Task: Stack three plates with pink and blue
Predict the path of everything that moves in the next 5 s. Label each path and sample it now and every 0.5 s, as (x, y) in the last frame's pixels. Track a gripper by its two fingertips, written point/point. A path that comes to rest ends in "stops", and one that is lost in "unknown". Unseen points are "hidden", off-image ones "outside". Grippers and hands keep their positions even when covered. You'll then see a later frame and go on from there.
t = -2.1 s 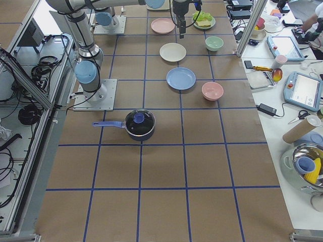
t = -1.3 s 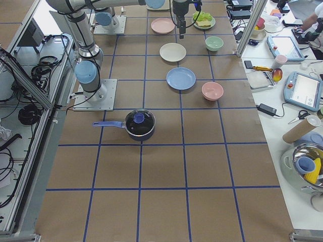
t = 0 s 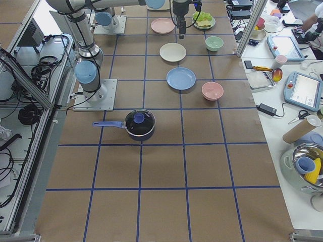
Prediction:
pink plate: (163, 26) (163, 26) (163, 26) (163, 26) (163, 26) (163, 26) (163, 26) (163, 25) (163, 25) (167, 22) (172, 22)
left gripper: outside outside outside (158, 27)/(160, 25) (158, 30)/(160, 28) (158, 32)/(160, 30) (159, 33)/(160, 31) (159, 33)/(160, 31) (160, 32)/(160, 30) (163, 29)/(164, 28) (166, 29)/(167, 28)

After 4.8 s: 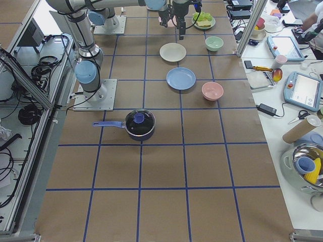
pink plate: (170, 20) (174, 24) (177, 31) (176, 40) (175, 44) (174, 48) (173, 50) stops
left gripper: (166, 27)/(167, 26) (166, 32)/(167, 31) (167, 39)/(168, 38) (166, 48)/(167, 47) (165, 51)/(166, 50) (164, 55)/(165, 54) (164, 57)/(165, 56) (163, 58)/(166, 56) (164, 56)/(167, 53) (166, 47)/(169, 45) (169, 33)/(172, 32)
right gripper: (182, 40)/(182, 38) (182, 40)/(182, 38) (182, 40)/(182, 38) (182, 40)/(182, 38) (182, 39)/(182, 37) (183, 39)/(183, 37) (183, 39)/(183, 37) (183, 39)/(183, 37) (183, 41)/(183, 39) (184, 43)/(184, 40) (185, 53)/(186, 51)

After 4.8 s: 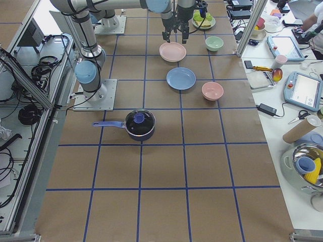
blue plate: (181, 78) (181, 78) (181, 78) (181, 78) (181, 78) (182, 76) (181, 67) (178, 55) (175, 48) (173, 50) (173, 50)
left gripper: (167, 43)/(170, 41) (171, 22)/(174, 20) outside outside outside outside outside outside outside outside outside
right gripper: (184, 44)/(184, 41) (187, 65)/(188, 63) (187, 80)/(188, 77) (185, 92)/(185, 88) (182, 91)/(183, 88) (184, 87)/(184, 85) (184, 77)/(184, 76) (182, 65)/(182, 63) (180, 57)/(180, 56) (180, 58)/(180, 56) (179, 53)/(178, 51)

